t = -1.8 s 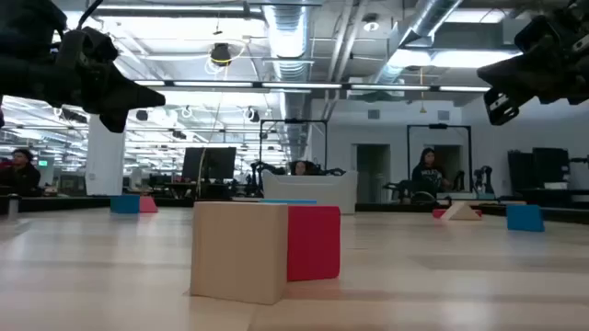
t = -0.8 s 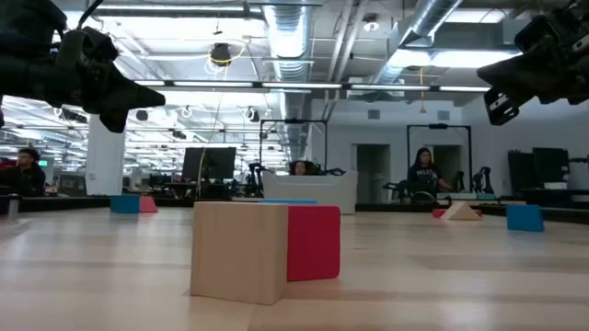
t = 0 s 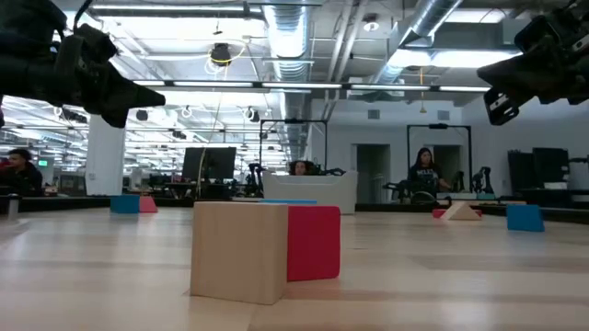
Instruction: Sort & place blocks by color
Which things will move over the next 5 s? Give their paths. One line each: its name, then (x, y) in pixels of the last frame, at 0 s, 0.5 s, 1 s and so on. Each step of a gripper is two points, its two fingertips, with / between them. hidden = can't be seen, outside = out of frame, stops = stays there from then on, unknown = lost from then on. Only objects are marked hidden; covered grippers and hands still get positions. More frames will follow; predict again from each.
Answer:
robot's left gripper: (164, 104)/(164, 103) (164, 104)/(164, 103) (166, 98)/(166, 97) (165, 110)/(166, 110) (167, 111)/(171, 107) (172, 116)/(179, 114) (169, 123)/(176, 122) (168, 131)/(175, 128) (171, 138)/(176, 133) stops
robot's right gripper: (482, 74)/(479, 77) (482, 74)/(478, 77) (473, 43)/(470, 46) (450, 77)/(451, 80) (450, 109)/(459, 117) (441, 129)/(450, 137) (443, 150)/(456, 153) (392, 166)/(401, 171) (342, 166)/(346, 173) (317, 171)/(322, 173) (315, 160)/(322, 162)

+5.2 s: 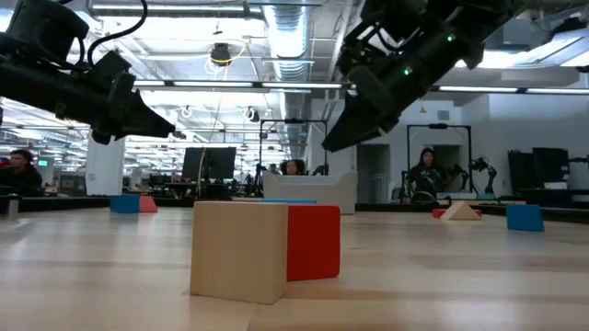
blue block: (125, 204) (125, 204) (125, 204) (125, 204) (125, 204) (124, 204) (122, 204) (121, 204) (120, 204) (135, 191) (174, 159)
robot's left gripper: (168, 135)/(174, 131) (167, 137)/(173, 133) (150, 145)/(161, 142) (151, 159)/(163, 158) (140, 171)/(161, 170) (103, 191)/(135, 189) (101, 208)/(134, 208) (97, 211)/(129, 213) (103, 210)/(118, 211) (112, 204)/(127, 206) (155, 168)/(167, 169)
robot's right gripper: (324, 147)/(331, 150) (359, 145)/(366, 143) (388, 117)/(395, 122) (388, 117)/(396, 127) (401, 117)/(407, 128) (411, 122)/(415, 132) (417, 130)/(420, 138) (417, 131)/(420, 138) (418, 131)/(421, 139) (418, 132)/(421, 139) (408, 129)/(410, 135)

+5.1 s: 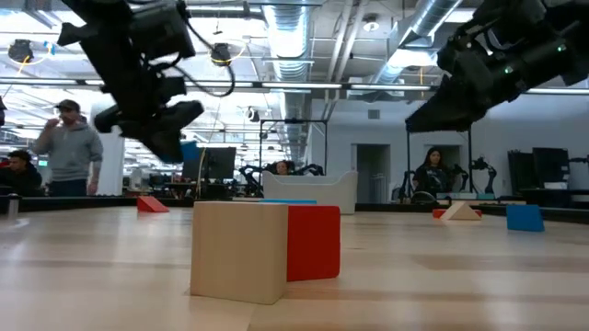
blue block: (181, 153) (236, 115) (273, 77) (301, 104) (312, 143) (310, 174) (307, 183) hidden hidden hidden hidden
robot's left gripper: (169, 161)/(180, 162) (236, 125)/(243, 121) (263, 90)/(270, 86) (292, 118)/(299, 119) (298, 155)/(305, 156) (294, 184)/(300, 185) (294, 188)/(300, 188) (296, 187)/(303, 187) (294, 180)/(305, 183) (323, 147)/(333, 148) (328, 131)/(338, 133)
robot's right gripper: (404, 121)/(406, 129) (417, 80)/(406, 90) (397, 100)/(399, 106) (400, 106)/(400, 109) (402, 110)/(402, 113) (404, 118)/(405, 121) (404, 118)/(405, 121) (404, 118)/(405, 121) (404, 119)/(404, 122) (406, 121)/(406, 125) (417, 111)/(418, 115)

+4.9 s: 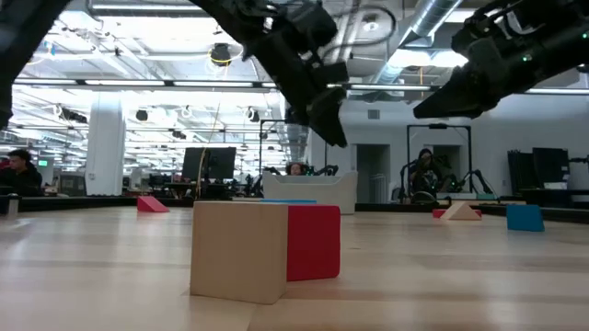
robot's left gripper: (333, 144)/(342, 146) (301, 113)/(308, 109) (307, 103)/(311, 99) (308, 102)/(313, 99) (313, 107)/(318, 100) (346, 114)/(354, 104) (401, 110)/(420, 100) (489, 144)/(512, 144) (525, 157)/(544, 153) (519, 192)/(537, 193) (520, 211)/(536, 215)
robot's right gripper: (414, 113)/(415, 116) (417, 107)/(417, 111) (407, 119)/(408, 120) (403, 109)/(405, 113) (427, 113)/(426, 116) (447, 82)/(447, 86) (435, 85)/(435, 87) (446, 24)/(446, 27) (451, 32)/(451, 34) stops

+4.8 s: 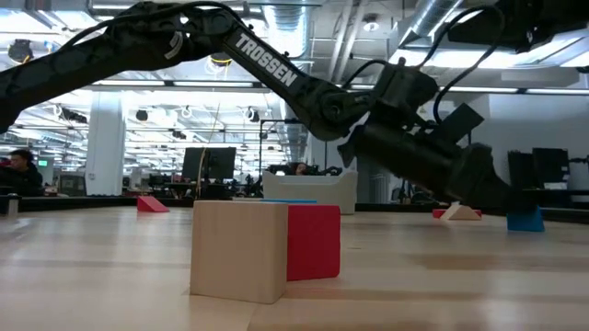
blue wedge block: (525, 218) (528, 216) (529, 216) (507, 208) (457, 192) (399, 173) (341, 154) (299, 159) (287, 173) (285, 175) hidden
robot's left gripper: (520, 209)/(538, 212) (519, 219)/(530, 222) (523, 222)/(524, 222) (511, 217)/(511, 217) (442, 184)/(442, 184) (408, 183)/(408, 183) (332, 158)/(332, 158) (291, 160)/(291, 160) (282, 174)/(282, 174) (282, 178)/(282, 178) (277, 176)/(282, 178)
robot's right gripper: (449, 35)/(449, 37) (449, 36)/(449, 38) (449, 37)/(449, 39) (453, 35)/(453, 37) (459, 39)/(459, 42) (482, 25)/(482, 28) (486, 28)/(486, 32) (463, 45)/(464, 48) (440, 60)/(441, 62) (437, 62)/(437, 64) (437, 65)/(438, 67)

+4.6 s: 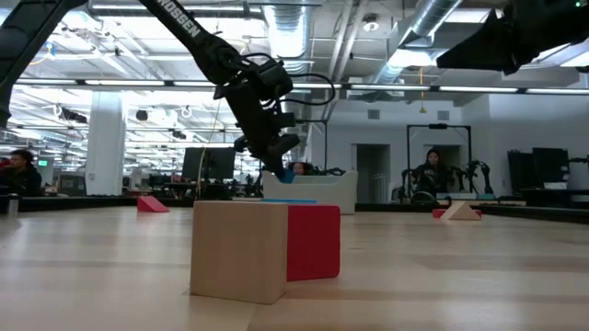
blue cylinder block: (288, 221) (288, 221) (288, 221) (288, 221) (288, 221) (288, 221) (288, 221) (288, 221) (292, 221) (296, 213) (299, 203)
robot's left gripper: (281, 177)/(281, 177) (275, 176)/(281, 178) (288, 149)/(294, 154) (271, 151)/(276, 154) (279, 144)/(282, 144) (287, 170)/(291, 171) (279, 189)/(277, 200) (285, 182)/(279, 196) (295, 203)/(293, 220) (289, 214)/(287, 230) (287, 219)/(286, 228)
robot's right gripper: (437, 63)/(438, 65) (438, 66)/(438, 68) (440, 75)/(440, 77) (444, 84)/(443, 86) (438, 69)/(438, 73) (424, 74)/(424, 77) (409, 83)/(409, 85) (403, 88)/(404, 90) (405, 92)/(405, 94) stops

